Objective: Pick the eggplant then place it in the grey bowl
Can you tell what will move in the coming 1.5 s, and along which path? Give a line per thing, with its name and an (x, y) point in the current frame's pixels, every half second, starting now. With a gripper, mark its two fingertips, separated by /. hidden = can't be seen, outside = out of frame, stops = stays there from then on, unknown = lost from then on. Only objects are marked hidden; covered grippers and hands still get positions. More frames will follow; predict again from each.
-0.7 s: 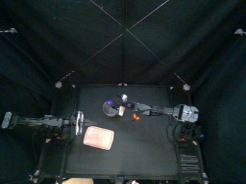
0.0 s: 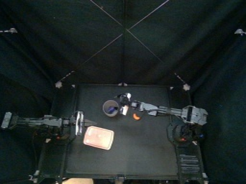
right gripper: (114, 109)/(115, 97) (129, 127)/(130, 116) (149, 132)/(149, 121) (151, 133)/(150, 121)

